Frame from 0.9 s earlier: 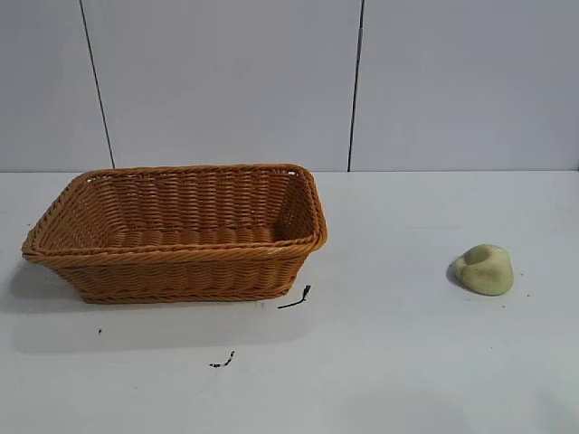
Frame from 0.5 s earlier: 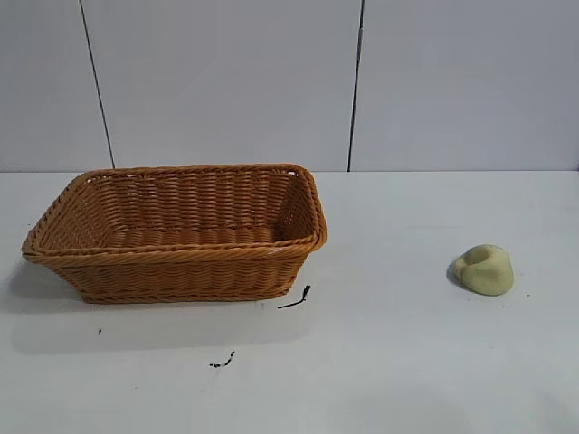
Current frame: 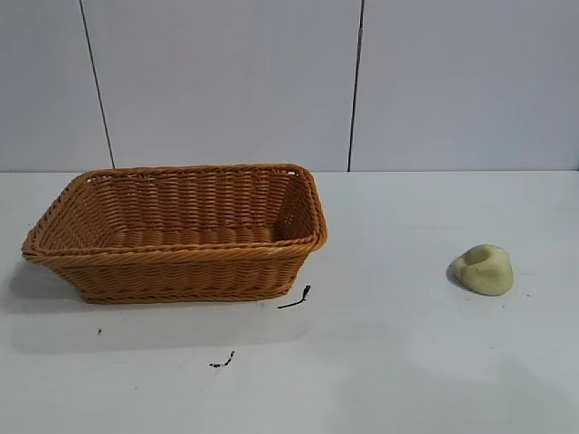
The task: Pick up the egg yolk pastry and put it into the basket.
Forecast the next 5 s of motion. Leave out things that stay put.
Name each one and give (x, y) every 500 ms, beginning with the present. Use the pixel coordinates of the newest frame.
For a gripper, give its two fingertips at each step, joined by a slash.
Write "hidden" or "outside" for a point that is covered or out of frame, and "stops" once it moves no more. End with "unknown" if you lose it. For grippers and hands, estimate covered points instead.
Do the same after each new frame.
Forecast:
pale yellow egg yolk pastry: (484, 269) (484, 269) (484, 269) (484, 269) (484, 269) (484, 269) (484, 269) (484, 269) (484, 269) (485, 266) (474, 200)
black robot gripper: outside outside (517, 193)/(577, 186) (487, 213)/(574, 205) (471, 205)/(555, 199) (455, 254)/(534, 247) (451, 269)/(519, 259) (462, 274)/(512, 262) (473, 278)/(505, 265) (477, 276)/(505, 261) (466, 210)/(496, 194)

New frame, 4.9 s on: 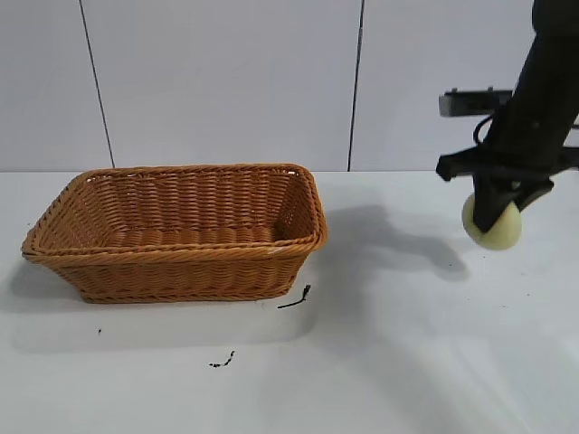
pale yellow egg yolk pastry: (491, 220) (421, 136) (316, 90) (230, 156) (209, 225) (204, 241) stops
black robot gripper: (483, 231)/(512, 215) (412, 147)/(444, 127) (308, 101)/(340, 78) (224, 169)/(250, 146) (192, 223)/(234, 199) (195, 171)/(267, 150) (310, 120)/(382, 109) (417, 110)/(489, 106) (473, 87)/(538, 84) (527, 58)/(577, 54) outside

